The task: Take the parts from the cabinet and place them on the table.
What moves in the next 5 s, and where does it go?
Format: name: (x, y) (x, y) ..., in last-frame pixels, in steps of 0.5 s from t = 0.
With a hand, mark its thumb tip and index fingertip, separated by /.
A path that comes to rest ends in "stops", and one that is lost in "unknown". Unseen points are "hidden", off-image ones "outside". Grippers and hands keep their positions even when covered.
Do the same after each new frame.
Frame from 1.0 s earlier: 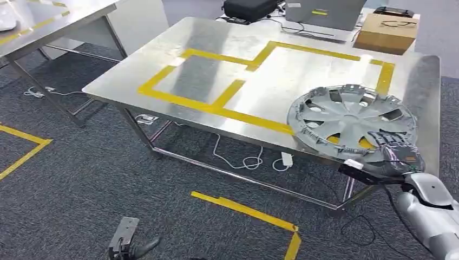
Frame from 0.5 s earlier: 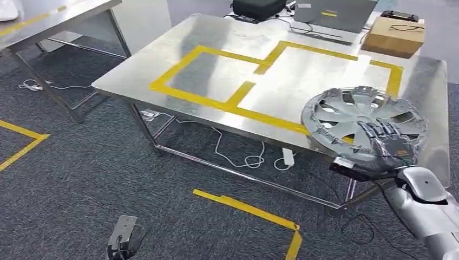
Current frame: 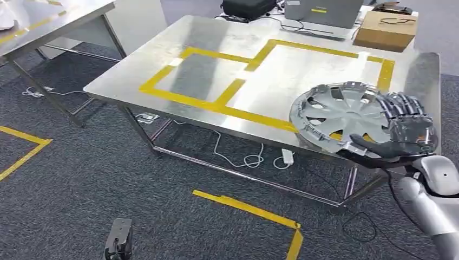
grey plastic hubcap: (354, 119) (359, 117) (355, 109) (350, 102) (352, 99) (372, 104) (399, 111) hidden hidden hidden hidden
right hand: (352, 136)/(377, 96) (372, 135)/(414, 87) (381, 136)/(433, 80) (383, 136)/(440, 79) (383, 135)/(444, 80) (375, 127)/(444, 80) (381, 121)/(448, 77) (380, 112)/(443, 67) (375, 102)/(433, 56) (367, 93)/(423, 45) (366, 85)/(424, 34)

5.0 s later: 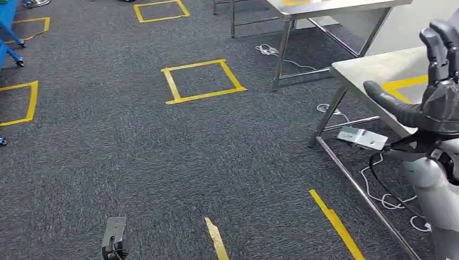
right hand: (366, 85)/(424, 34) (364, 71)/(428, 15) (357, 96)/(418, 47) (378, 75)/(441, 22) (398, 72)/(458, 18) (403, 73)/(458, 18) (404, 69)/(458, 13) (332, 65)/(373, 3) (343, 69)/(391, 9) (354, 73)/(410, 14) (353, 77)/(403, 23)

